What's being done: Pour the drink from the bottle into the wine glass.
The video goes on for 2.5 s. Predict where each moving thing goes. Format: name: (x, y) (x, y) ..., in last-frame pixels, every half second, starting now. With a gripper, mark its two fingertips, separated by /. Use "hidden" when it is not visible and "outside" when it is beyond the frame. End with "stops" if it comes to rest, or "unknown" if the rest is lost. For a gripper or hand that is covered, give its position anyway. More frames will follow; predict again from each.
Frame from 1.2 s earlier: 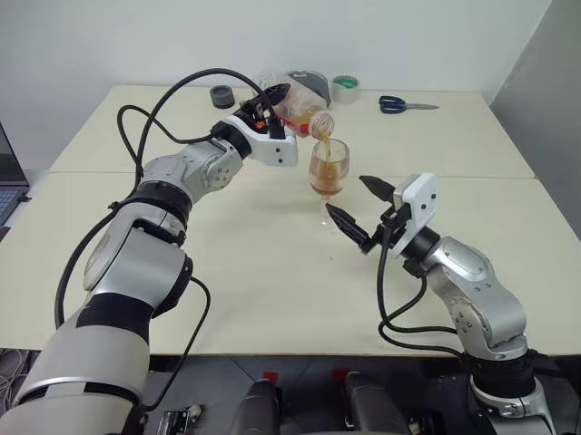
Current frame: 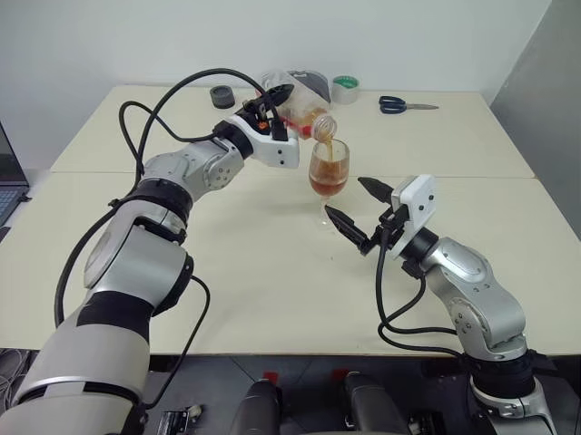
clear plastic bottle with red label: (297, 105) (301, 102) (267, 125) (213, 158) (198, 183) (194, 184)
left gripper: (293, 85)/(284, 119) (293, 83)/(288, 115) (254, 117)/(265, 137) (195, 163)/(228, 167) (182, 186)/(216, 190) (182, 191)/(221, 201)
right gripper: (325, 206)/(358, 178) (325, 205)/(358, 178) (318, 213)/(348, 183) (305, 227)/(331, 191) (292, 236)/(315, 197) (292, 240)/(315, 200)

